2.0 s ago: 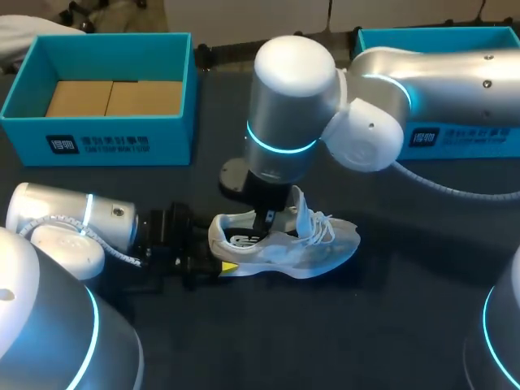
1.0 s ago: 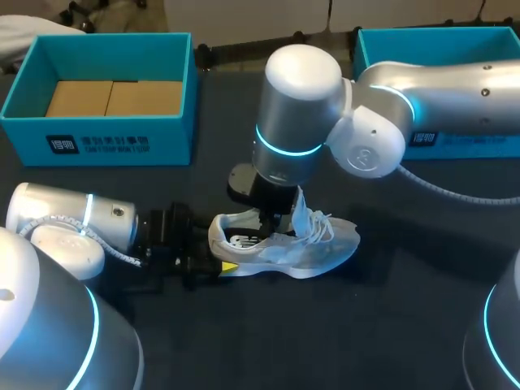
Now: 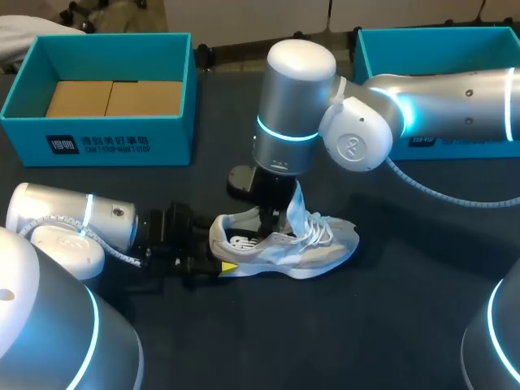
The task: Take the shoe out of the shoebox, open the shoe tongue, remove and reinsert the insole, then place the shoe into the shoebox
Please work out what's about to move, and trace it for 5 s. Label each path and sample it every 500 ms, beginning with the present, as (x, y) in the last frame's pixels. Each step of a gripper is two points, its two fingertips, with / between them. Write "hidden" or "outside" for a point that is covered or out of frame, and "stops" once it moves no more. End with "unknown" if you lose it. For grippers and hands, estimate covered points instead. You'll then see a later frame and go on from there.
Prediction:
black insole with white logo: (285, 246) (285, 245) (285, 245) (286, 236) (283, 231) (269, 228) (260, 226) stops
robot's right gripper: (264, 245)/(265, 238) (266, 247)/(266, 247) (270, 235)/(270, 235) (277, 221)/(277, 220) (275, 215)/(275, 215) (257, 212)/(257, 212) (242, 215)/(242, 207) (260, 220)/(254, 199) (259, 218)/(252, 205) (258, 220)/(250, 210) (248, 224)/(240, 216)

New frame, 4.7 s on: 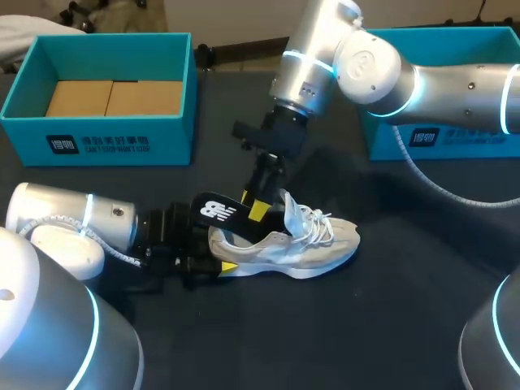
black insole with white logo: (259, 227) (259, 227) (259, 227) (255, 223) (247, 201) (238, 169) (230, 149) (224, 137) (217, 126) (242, 84) (263, 57)
robot's right gripper: (254, 221)/(246, 212) (246, 228)/(239, 221) (236, 229)/(232, 224) (230, 227)/(229, 226) (227, 197)/(226, 197) (213, 157)/(213, 156) (195, 122)/(195, 121) (188, 114)/(188, 113) (189, 104)/(190, 103) (217, 58)/(217, 57) (240, 21)/(240, 21)

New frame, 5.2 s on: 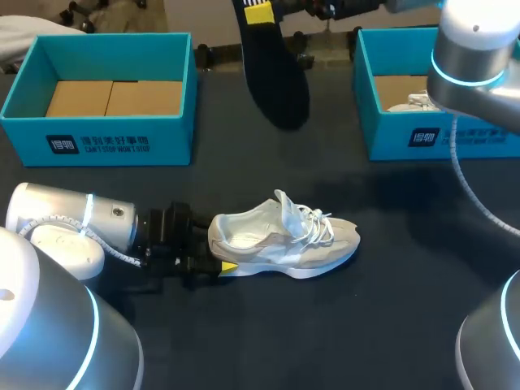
black insole with white logo: (271, 51) (274, 54) (317, 50) (341, 66) (338, 93) (333, 108) (328, 124) (328, 129) (329, 131) stops
robot's left gripper: (235, 234)/(236, 265) (235, 234)/(236, 265) (235, 234)/(236, 265) (235, 234)/(236, 265) (235, 234)/(236, 265) (235, 234)/(236, 265) (235, 234)/(236, 265) (235, 234)/(236, 265) (235, 234)/(236, 265) (230, 230)/(233, 264) (225, 227)/(226, 261)
robot's right gripper: (247, 18)/(246, 18) (251, 20)/(251, 20) (296, 6)/(296, 7) (317, 26)/(317, 26) (314, 55)/(314, 55) (310, 78)/(310, 78) (307, 80)/(307, 80) (308, 86)/(308, 87) stops

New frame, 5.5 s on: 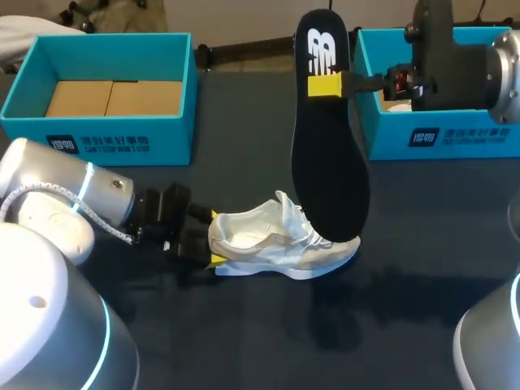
robot's left gripper: (222, 227)/(223, 260) (215, 222)/(216, 256) (211, 214)/(211, 249) (212, 211)/(212, 248) (225, 208)/(226, 246) (229, 207)/(230, 245) (231, 206)/(233, 244) (241, 190)/(242, 227) (259, 193)/(259, 226) (273, 210)/(272, 228) (268, 219)/(267, 221)

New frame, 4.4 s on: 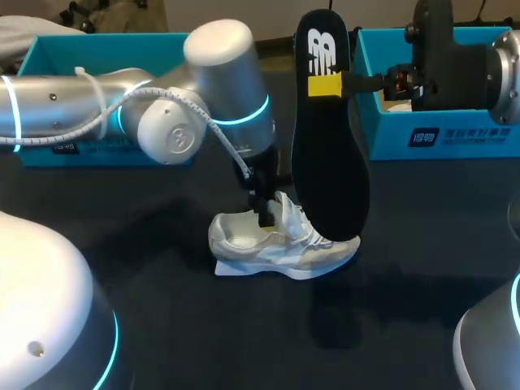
white and beige sneaker: (284, 243) (282, 241) (270, 229) (269, 230) (269, 227) (274, 225) (279, 237) stops
black insole with white logo: (330, 132) (330, 132) (330, 132) (330, 132) (330, 132) (330, 132) (330, 132) (330, 132) (332, 129) (352, 114) (395, 118)
robot's left gripper: (272, 206)/(271, 229) (271, 222)/(271, 224) (265, 208)/(264, 209) (271, 211)/(270, 212) (274, 207)/(272, 207) (289, 212)/(287, 212) (292, 226)/(291, 226) (308, 223)/(285, 215) (323, 182)/(282, 176) (300, 153)/(257, 154) (274, 136)/(226, 143)
robot's right gripper: (308, 88)/(308, 88) (308, 88)/(308, 88) (308, 88)/(308, 88) (308, 88)/(308, 88) (308, 88)/(308, 88) (308, 88)/(308, 88) (308, 88)/(308, 88) (308, 88)/(308, 88) (308, 88)/(308, 88) (346, 65)/(346, 65) (395, 67)/(395, 68)

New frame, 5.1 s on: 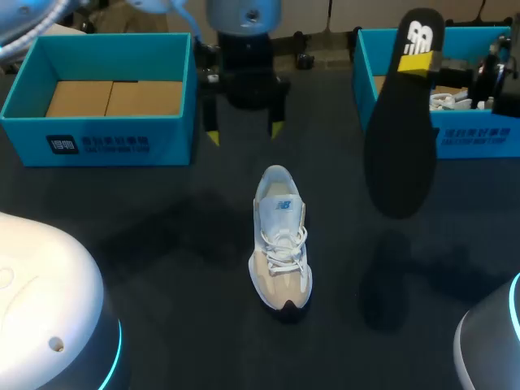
black insole with white logo: (404, 119) (406, 119) (388, 113) (356, 105) (330, 85) (305, 81) (281, 82) (270, 83) (260, 85) (256, 84) (251, 83)
robot's left gripper: (266, 132)/(217, 140) (251, 128)/(203, 144) (249, 125)/(204, 147) (241, 89)/(202, 119) (230, 66)/(201, 101) (235, 54)/(222, 94) (245, 58)/(240, 99) (255, 68)/(255, 94) (264, 84)/(264, 87) (256, 76)/(256, 79) (251, 77)/(251, 80)
robot's right gripper: (402, 66)/(401, 67) (403, 69)/(403, 71) (382, 72)/(382, 74) (347, 62)/(347, 64) (321, 40)/(321, 41) (293, 39)/(293, 41) (264, 37)/(264, 38) (248, 44)/(248, 46) (248, 47)/(248, 49) (264, 48)/(267, 81) (308, 60)/(309, 99)

